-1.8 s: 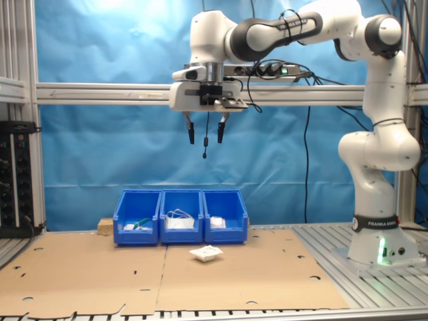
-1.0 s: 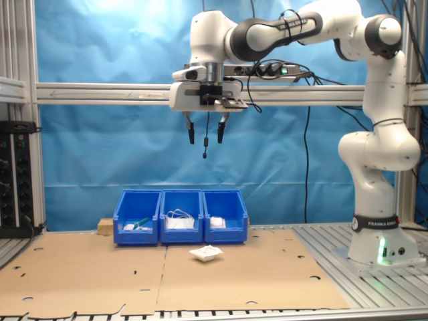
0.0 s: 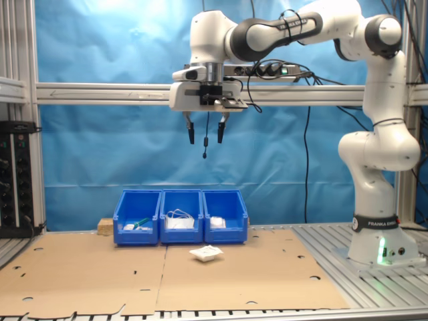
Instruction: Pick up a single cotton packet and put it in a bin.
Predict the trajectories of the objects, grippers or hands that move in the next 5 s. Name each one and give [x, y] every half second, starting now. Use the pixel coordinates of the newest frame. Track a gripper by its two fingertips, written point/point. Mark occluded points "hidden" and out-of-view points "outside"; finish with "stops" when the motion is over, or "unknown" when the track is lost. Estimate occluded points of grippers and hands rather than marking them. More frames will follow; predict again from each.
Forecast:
gripper: [192, 144]/[219, 143] [192, 144]/[219, 143] [192, 144]/[219, 143] [191, 144]/[218, 143] [191, 148]/[217, 147] [192, 156]/[217, 154] [192, 175]/[217, 172] [190, 182]/[215, 179] [186, 197]/[211, 193] [185, 209]/[210, 204] [186, 224]/[210, 218]

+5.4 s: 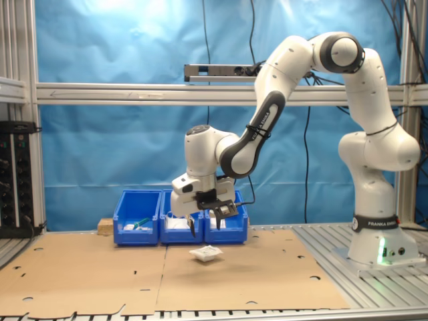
gripper: [194, 235]/[217, 229] [201, 243]/[224, 236] [200, 243]/[223, 237] [200, 243]/[223, 237] [196, 246]/[219, 239] [198, 251]/[221, 244] [196, 253]/[219, 245] stops

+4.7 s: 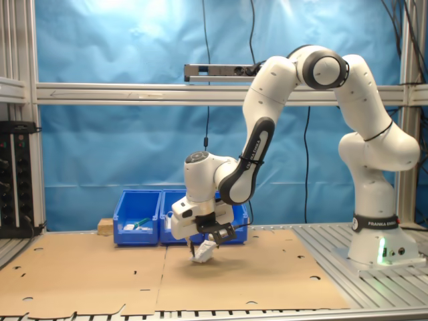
white cotton packet: [204, 252] [204, 252] [204, 252] [204, 252] [204, 252] [204, 252] [206, 250] [207, 249] [207, 249] [206, 245] [201, 231]
gripper: [194, 255]/[217, 247] [194, 255]/[217, 247] [194, 255]/[217, 247] [194, 255]/[217, 247] [194, 255]/[217, 247] [194, 255]/[217, 247] [195, 255]/[216, 248] [203, 252]/[208, 250] [204, 252]/[207, 251] [203, 249]/[206, 249] [197, 236]/[200, 236]

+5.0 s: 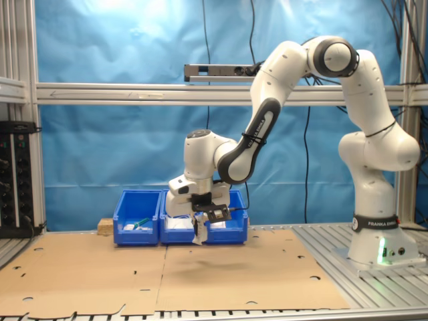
white cotton packet: [201, 230] [202, 214] [205, 198] [208, 182] [217, 176] [221, 174] [224, 171] [226, 170] stops
gripper: [197, 235]/[200, 235] [198, 220]/[201, 219] [200, 203]/[203, 203] [202, 187]/[205, 187] [212, 183]/[215, 183] [218, 181]/[220, 180] [221, 177]/[223, 177] [223, 176]/[225, 175] [222, 176]/[224, 175] [223, 176]/[226, 175] [224, 179]/[227, 178]

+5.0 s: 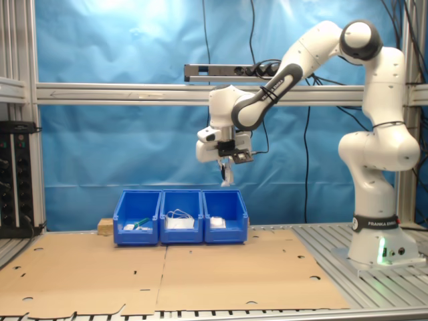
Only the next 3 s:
white cotton packet: [227, 173] [224, 171] [222, 170] [223, 170] [224, 179] [225, 200] [226, 222]
gripper: [224, 179]/[227, 178] [221, 177]/[223, 177] [219, 176]/[222, 175] [220, 176]/[223, 175] [221, 176]/[223, 175] [218, 176]/[225, 175] [212, 177]/[231, 174]

